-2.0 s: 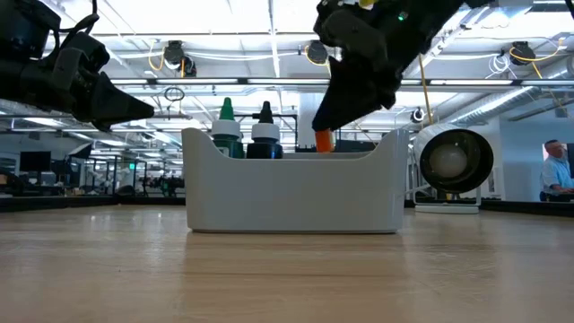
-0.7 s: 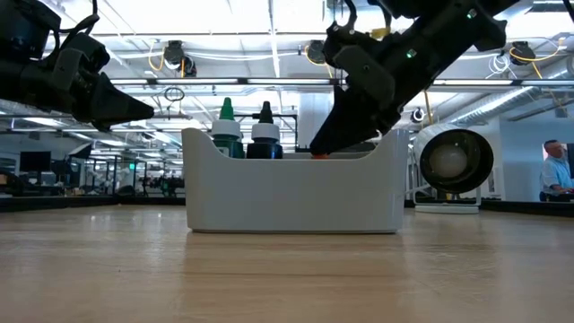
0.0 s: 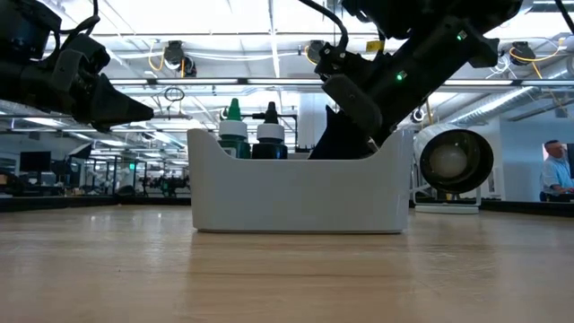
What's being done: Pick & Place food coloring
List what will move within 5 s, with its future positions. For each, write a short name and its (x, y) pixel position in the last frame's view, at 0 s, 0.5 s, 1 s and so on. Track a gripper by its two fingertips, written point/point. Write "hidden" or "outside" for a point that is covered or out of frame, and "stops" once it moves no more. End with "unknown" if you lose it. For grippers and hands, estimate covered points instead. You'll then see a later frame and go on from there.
small orange food coloring bottle: hidden (317, 160) (327, 154) hidden hidden hidden hidden hidden hidden hidden hidden
white plastic caddy: (300, 185) (300, 185) (301, 185) (301, 185) (301, 185) (306, 185) (314, 186) stops
green-capped food coloring bottle: (233, 157) (233, 157) (233, 157) (233, 157) (233, 157) (238, 157) (246, 157) (248, 158) stops
black-capped food coloring bottle: (270, 158) (270, 158) (270, 158) (270, 158) (270, 158) (275, 158) (283, 159) stops
robot's right gripper: (308, 175)/(312, 175) (309, 155)/(313, 155) (318, 147)/(323, 148) (323, 166)/(328, 166) (322, 165)/(327, 165) (319, 169)/(324, 170) (321, 175)/(326, 174) (320, 162)/(325, 161) (343, 161)/(348, 160) (346, 168)/(352, 166) (343, 175)/(350, 173)

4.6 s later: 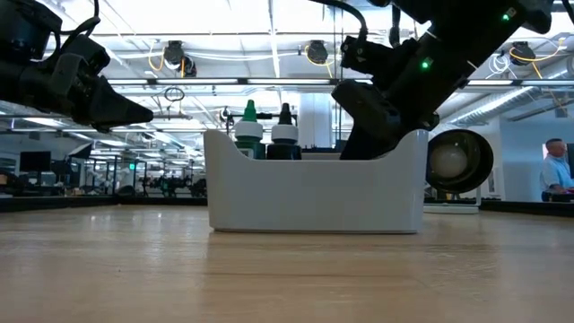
white plastic caddy: (316, 186) (319, 186) (322, 186) (324, 186) (324, 186) (324, 186) (322, 186) (311, 186) (292, 186) stops
green-capped food coloring bottle: (248, 158) (252, 158) (255, 159) (257, 159) (257, 159) (257, 159) (255, 159) (249, 159) (234, 160) stops
black-capped food coloring bottle: (283, 159) (287, 159) (290, 159) (291, 160) (291, 160) (291, 160) (290, 160) (282, 160) (267, 161) stops
robot's left gripper: (156, 118)/(155, 116) (156, 118)/(155, 116) (156, 118)/(155, 116) (154, 119)/(152, 117) (116, 129)/(115, 129) (144, 141)/(144, 141) (203, 194)/(203, 194) (212, 207)/(212, 208) (217, 211)/(217, 211) (214, 215)/(214, 216) (214, 215)/(213, 216)
robot's right gripper: (344, 167)/(350, 166) (342, 175)/(350, 173) (342, 175)/(352, 172) (356, 48)/(357, 50) (453, 86)/(453, 86) (493, 180)/(493, 180) (447, 191)/(447, 191) (406, 230)/(406, 230) (379, 233)/(379, 233) (365, 228)/(365, 228) (359, 222)/(359, 222)

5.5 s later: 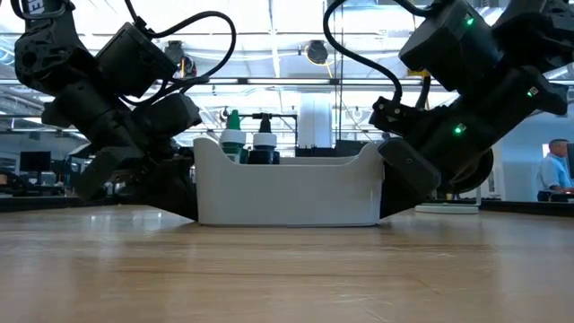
robot's left gripper: (216, 214)/(216, 214) (219, 213)/(219, 213) (216, 216)/(216, 216) (210, 220)/(207, 222) (214, 218)/(212, 220) (199, 200)/(197, 201) (180, 138)/(179, 138) (163, 76)/(163, 76) (123, 78)/(123, 78) (109, 55)/(109, 55) (118, 57)/(118, 57)
robot's right gripper: (362, 223)/(362, 223) (362, 223)/(362, 223) (364, 224)/(364, 224) (366, 225)/(366, 225) (367, 226)/(367, 226) (386, 208)/(386, 208) (404, 111)/(404, 111) (441, 111)/(441, 111) (459, 101)/(459, 101) (463, 75)/(463, 75) (465, 97)/(465, 97)

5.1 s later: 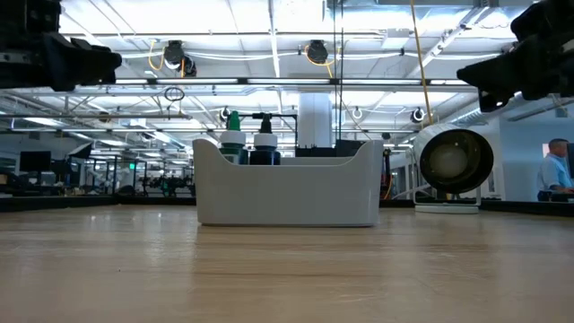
robot's left gripper: (120, 59)/(120, 59) (134, 85)/(132, 85) (135, 93)/(135, 93) stops
robot's right gripper: (462, 97)/(462, 97) (454, 85)/(454, 85) stops

